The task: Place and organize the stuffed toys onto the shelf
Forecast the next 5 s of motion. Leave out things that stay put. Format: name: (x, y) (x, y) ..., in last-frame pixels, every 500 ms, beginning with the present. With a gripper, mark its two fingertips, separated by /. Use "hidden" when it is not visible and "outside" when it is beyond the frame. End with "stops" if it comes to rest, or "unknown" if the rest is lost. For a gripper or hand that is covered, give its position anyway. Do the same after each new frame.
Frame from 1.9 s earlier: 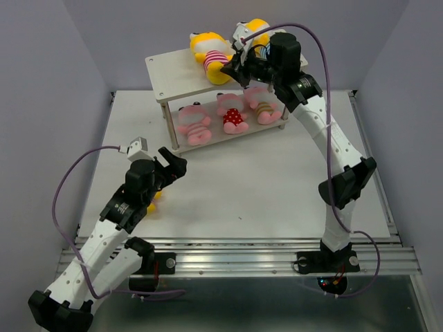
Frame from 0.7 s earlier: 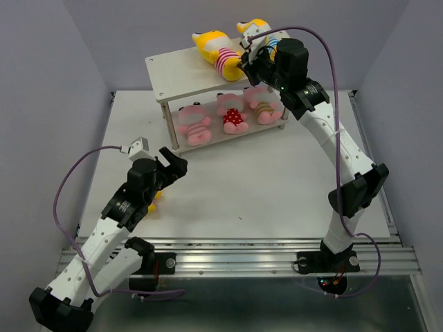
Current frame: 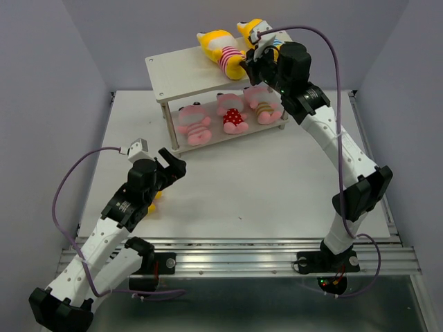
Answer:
yellow plush frog with pink-striped shirt: (145, 192) (145, 192) (145, 192) (145, 192) (145, 192) (145, 192) (145, 192) (146, 191) (150, 187) (154, 168) (153, 118)
robot's left gripper: (165, 172)/(184, 162) (163, 173)/(182, 162) (162, 174)/(181, 163) (162, 174)/(181, 163) (161, 177)/(180, 165) (148, 189)/(166, 172) (132, 189)/(148, 171) (136, 184)/(148, 171) (148, 180)/(148, 180) (150, 166)/(150, 166) (143, 109)/(143, 109)
robot's right gripper: (241, 61)/(241, 61) (237, 62)/(237, 62) (235, 65)/(238, 63) (233, 68)/(242, 62) (231, 66)/(248, 52) (240, 93)/(261, 75) (244, 134)/(262, 122) (250, 148)/(268, 138) (250, 159)/(267, 150) (252, 164)/(269, 156) (261, 157)/(281, 154)

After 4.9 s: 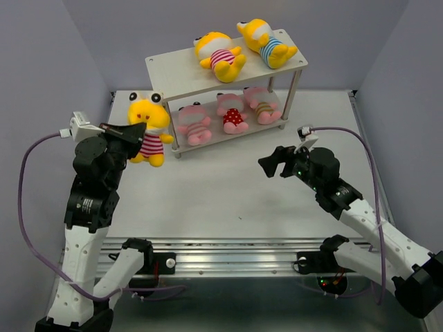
yellow plush frog with pink-striped shirt: (149, 128) (167, 77) (173, 63) (175, 60) (176, 62) (177, 63) (178, 65) stops
robot's left gripper: (144, 122)/(144, 122) (160, 74)/(160, 74) (164, 50)/(164, 50) (169, 58)/(169, 58) (169, 57)/(169, 57) (167, 60)/(167, 53) (166, 62)/(168, 47) (166, 63)/(171, 39) (165, 62)/(173, 35) (158, 48)/(171, 21) (138, 109)/(158, 91)
robot's right gripper: (259, 159)/(278, 155) (266, 155)/(286, 155) (270, 153)/(290, 155) (272, 156)/(293, 158) (273, 155)/(295, 158) (274, 155)/(296, 158) (274, 156)/(296, 159) (274, 156)/(295, 160) (273, 157)/(295, 159) (272, 156)/(293, 159) (277, 154)/(299, 157)

